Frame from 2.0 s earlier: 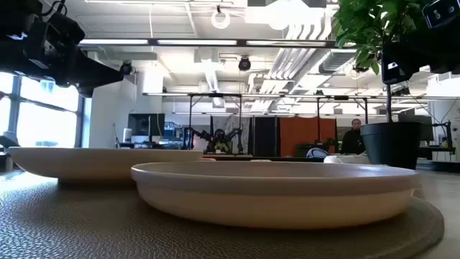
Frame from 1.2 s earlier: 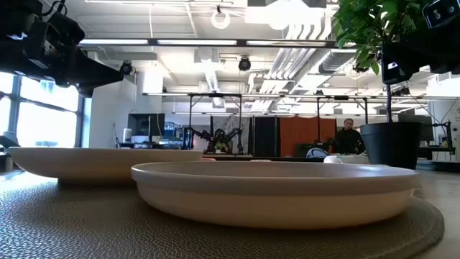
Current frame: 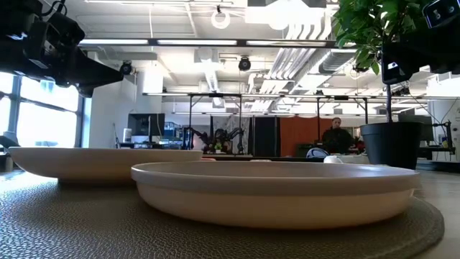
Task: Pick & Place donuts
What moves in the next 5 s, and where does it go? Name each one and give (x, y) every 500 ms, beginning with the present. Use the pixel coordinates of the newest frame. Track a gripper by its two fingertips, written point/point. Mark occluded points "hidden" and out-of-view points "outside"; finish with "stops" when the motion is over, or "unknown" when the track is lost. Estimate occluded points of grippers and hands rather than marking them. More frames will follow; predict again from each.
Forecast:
large white-iced donut: (347, 163) (347, 163) (347, 163) (347, 163) (347, 163) (347, 163) (347, 163) (347, 163) (347, 163) (336, 161) (293, 83)
robot's left gripper: (123, 79)/(122, 78) (123, 79)/(122, 78) (123, 79)/(122, 78) (123, 79)/(122, 78) (124, 76)/(122, 74) (125, 69)/(124, 67) (129, 39)/(127, 34) (137, 49)/(136, 40) (139, 53)/(138, 44) stops
robot's right gripper: (398, 42)/(383, 49) (398, 42)/(383, 49) (398, 42)/(383, 49) (398, 42)/(383, 48) (399, 35)/(383, 43) (360, 52)/(357, 58) (348, 50)/(345, 56) (339, 145)/(340, 144) (343, 164)/(345, 161) (332, 156)/(332, 156) (301, 58)/(301, 58)

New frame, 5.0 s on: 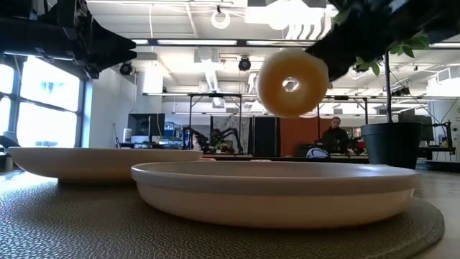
large white-iced donut: (293, 83) (273, 134) (266, 162) (266, 166) stops
large blue-iced donut: hidden hidden hidden hidden hidden hidden (189, 94) (197, 104) (211, 121) (225, 137) (231, 144)
rimmed white plate: (275, 193) (270, 188) (269, 185) stops
robot's left gripper: (139, 53)/(138, 44) (134, 78)/(133, 68) (133, 80)/(131, 70) (129, 98)/(129, 87) (131, 121)/(134, 117) (136, 157)/(143, 159) (164, 135)/(165, 135) (211, 89)/(211, 88) (241, 132)/(243, 130) (224, 124)/(227, 109) (114, 84)/(107, 70)
robot's right gripper: (301, 58)/(301, 58) (277, 113)/(277, 113) (295, 143)/(281, 143) (262, 57)/(254, 61) (246, 73)/(242, 77) (244, 86)/(242, 88) (244, 86)/(242, 87) (253, 80)/(252, 82) (259, 56)/(259, 63) stops

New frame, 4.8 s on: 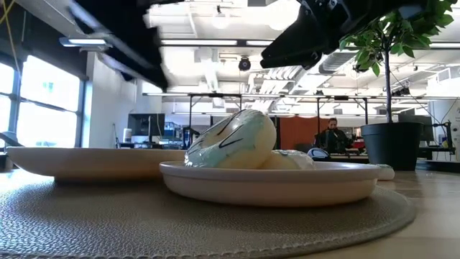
large pink-iced donut: hidden hidden hidden hidden (4, 45) (134, 17) (194, 2) (209, 0) (217, 1) (226, 7) (238, 22)
robot's left gripper: (165, 89)/(158, 71) (18, 80)/(1, 69) outside outside outside outside outside outside outside outside outside
robot's right gripper: (262, 57)/(260, 64) (263, 58)/(261, 66) (268, 64)/(265, 71) (271, 57)/(265, 66) (260, 15)/(248, 23) outside outside outside outside outside outside

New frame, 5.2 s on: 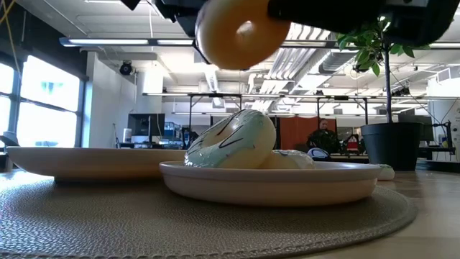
large white-iced donut: (270, 166) (269, 163) (269, 166) (257, 166) stops
large blue-iced donut: (231, 144) (228, 135) (224, 146) (211, 146) stops
large pink-iced donut: (243, 30) (277, 84) (323, 100) (310, 136) (312, 140) stops
rimmed white plate: (270, 183) (270, 183) (270, 183) (255, 183) stops
robot's left gripper: (235, 11)/(234, 8) (248, 71)/(244, 56) (247, 74)/(243, 59) (247, 74)/(243, 59) (247, 75)/(243, 60) (230, 73)/(225, 59) (165, 37)/(160, 26) (129, 44)/(126, 38) (128, 95)/(126, 90) (135, 88)/(133, 82) (138, 85)/(136, 79)
robot's right gripper: (268, 10)/(257, 8) (295, 78)/(292, 76) (333, 93)/(330, 91) (322, 144)/(319, 141) (370, 105)/(335, 98) (364, 20)/(340, 26) (382, 94)/(369, 97) outside outside outside (253, 12)/(253, 12)

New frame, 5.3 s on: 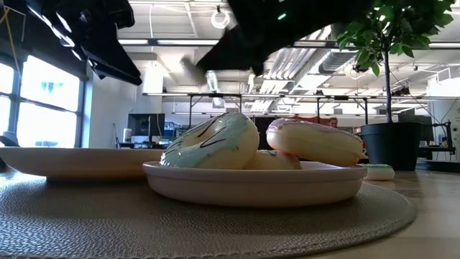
small pink-iced donut: hidden hidden hidden hidden hidden hidden hidden (144, 125) (100, 143) hidden hidden
robot's left gripper: (142, 81)/(141, 75) (143, 81)/(143, 74) (143, 81)/(142, 74) (174, 79)/(177, 72) (196, 135)/(201, 133) (206, 163)/(211, 165) (211, 157)/(211, 157) (157, 121)/(157, 121) (86, 132)/(86, 132) (89, 147)/(90, 151) (157, 104)/(160, 106)
robot's right gripper: (196, 69)/(196, 69) (146, 134)/(147, 134) (162, 121)/(166, 120) (298, 49)/(297, 52) (316, 94)/(313, 97) (303, 104)/(302, 108) (303, 104)/(302, 108) (303, 105)/(302, 109) (301, 102)/(300, 106) stops

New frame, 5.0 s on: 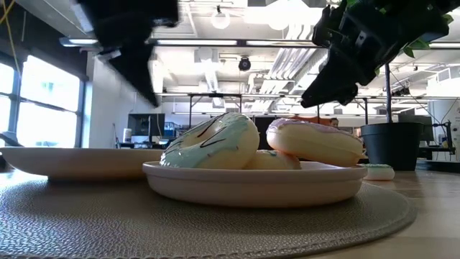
small cream donut: hidden hidden hidden hidden (216, 129) (149, 117) (148, 143) hidden hidden hidden hidden
robot's left gripper: (157, 104)/(160, 106) (248, 104)/(254, 101) (259, 158)/(266, 160) (261, 165)/(262, 166) (219, 133)/(219, 133) (118, 105)/(118, 105) (149, 137)/(149, 138) (160, 154)/(161, 159) (133, 107)/(131, 112) (70, 60)/(67, 63) (61, 99)/(62, 98)
robot's right gripper: (302, 100)/(301, 105) (348, 134)/(345, 139) (370, 153)/(366, 154) (369, 153)/(366, 154) (368, 152)/(365, 153) (358, 146)/(355, 148) (347, 138)/(344, 141) (347, 138)/(344, 141) (363, 136)/(357, 140) (378, 163)/(370, 161) (377, 173)/(372, 171)

